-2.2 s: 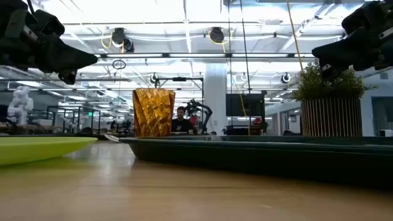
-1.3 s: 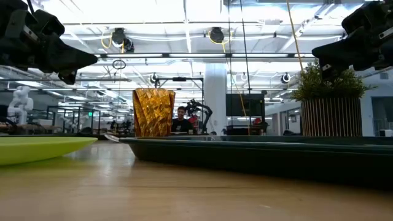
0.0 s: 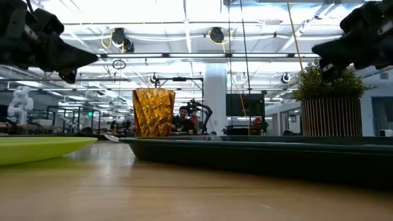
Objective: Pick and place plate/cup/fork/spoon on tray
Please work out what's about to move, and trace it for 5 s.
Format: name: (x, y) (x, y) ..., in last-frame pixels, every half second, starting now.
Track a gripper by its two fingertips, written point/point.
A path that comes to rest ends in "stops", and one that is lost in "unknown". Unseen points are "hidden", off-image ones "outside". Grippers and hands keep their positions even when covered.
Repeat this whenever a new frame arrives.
lime green plate: (32, 150) (32, 150) (32, 150) (32, 150) (32, 150) (32, 150) (32, 150) (32, 150) (32, 150) (33, 150) (37, 139)
robot's left gripper: (98, 58)/(98, 57) outside outside outside (135, 17)/(136, 14) (153, 27)/(154, 27) (108, 54)/(105, 52) (83, 94)/(79, 93) (36, 134)/(29, 133) (37, 138)/(30, 135) (32, 148)/(26, 147)
robot's right gripper: (314, 54)/(314, 54) (316, 15)/(316, 15) (316, 12)/(316, 12) outside outside (276, 14)/(270, 26) (271, 28)/(265, 39) (272, 33)/(267, 43) (273, 34)/(267, 44) (273, 35)/(267, 45) (274, 38)/(268, 47)

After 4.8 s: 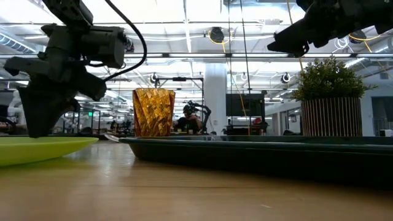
lime green plate: (33, 150) (42, 122) (37, 123) (37, 122) (36, 140) (35, 151) (34, 151) (32, 152) (32, 152) (32, 153) (28, 142)
robot's left gripper: (40, 140)/(33, 138) (31, 150)/(25, 148) (22, 148)/(21, 147) (9, 143)/(9, 143) (14, 132)/(13, 132) (51, 111)/(50, 102) (40, 134)/(44, 122) (14, 152)/(18, 137) (13, 150)/(14, 133) (4, 144)/(3, 143) outside
robot's right gripper: (274, 38)/(268, 47) (274, 37)/(268, 46) (273, 37)/(267, 45) (270, 42)/(267, 49) (271, 44)/(267, 50) (273, 48)/(269, 54) (275, 54)/(271, 59) stops

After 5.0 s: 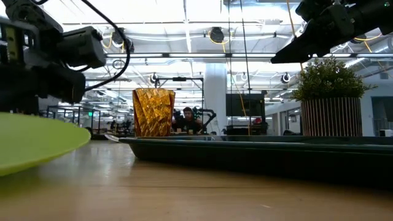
lime green plate: (28, 142) (64, 47) (120, 26) (192, 29) (239, 20) (283, 18) (321, 43) (331, 78) (329, 116) (326, 130) (323, 140)
robot's left gripper: outside (34, 78)/(34, 78) (84, 51)/(84, 51) (116, 54)/(116, 54) (131, 36)/(131, 36) (182, 29)/(182, 29) (236, 46)/(236, 46) (233, 91)/(233, 91) (231, 109)/(234, 105) (226, 119)/(241, 101) (226, 130)/(250, 100)
robot's right gripper: (276, 55)/(271, 60) (276, 55)/(271, 61) (276, 55)/(271, 61) (276, 55)/(271, 60) (278, 59)/(273, 63) (280, 55)/(273, 60) (285, 43)/(277, 47) (291, 19)/(283, 27) (294, 27)/(286, 34) (294, 28)/(286, 35) (298, 28)/(288, 37)

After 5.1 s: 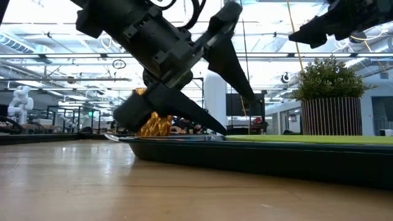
robot's left gripper: (225, 130)/(251, 99) (212, 119)/(250, 74) (206, 40)/outside outside (152, 34)/(164, 31) (153, 52)/(157, 50) (153, 57)/(158, 54) (178, 27)/(181, 23) (154, 30)/(157, 25) (125, 65)/(129, 61) (119, 80)/(124, 77)
robot's right gripper: (299, 30)/(289, 38) (299, 31)/(289, 39) (293, 28)/(284, 38) (263, 48)/(259, 53) (245, 57)/(242, 61) (249, 55)/(245, 59) (260, 58)/(255, 61) (236, 48)/(229, 48) (203, 57)/(195, 55) (181, 75)/(175, 71) (178, 76)/(173, 73)

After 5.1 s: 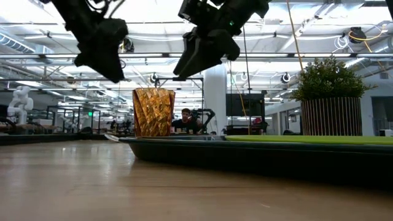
amber textured cup: (154, 115) (154, 115) (154, 115) (156, 115) (164, 115) (172, 115) (179, 115) (182, 114) (185, 114) (209, 103) (247, 86)
robot's left gripper: (119, 84)/(123, 81) (117, 102)/(122, 101) (123, 105)/(127, 103) (130, 102)/(135, 99) (140, 96)/(145, 93) (144, 105)/(149, 103) (149, 104)/(153, 101) (149, 104)/(153, 101) (149, 103)/(153, 101) (144, 106)/(148, 104) (154, 100)/(157, 98)
robot's right gripper: (179, 78)/(175, 74) (181, 79)/(176, 76) (181, 79)/(176, 76) (181, 79)/(176, 76) (181, 79)/(177, 76) (186, 83)/(180, 80) (192, 97)/(186, 94) (190, 98)/(185, 96) (189, 101)/(186, 100) (193, 85)/(192, 84) (248, 70)/(248, 70)

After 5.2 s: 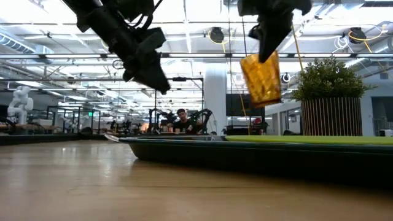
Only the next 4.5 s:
amber textured cup: (262, 79) (323, 78) (375, 75) (389, 66) hidden hidden hidden hidden hidden hidden
robot's left gripper: (167, 90)/(170, 88) (183, 70)/(187, 67) (182, 67)/(187, 64) stops
robot's right gripper: (263, 62)/(263, 62) (311, 49)/(311, 49) (381, 57)/(381, 57) outside outside outside outside outside outside outside

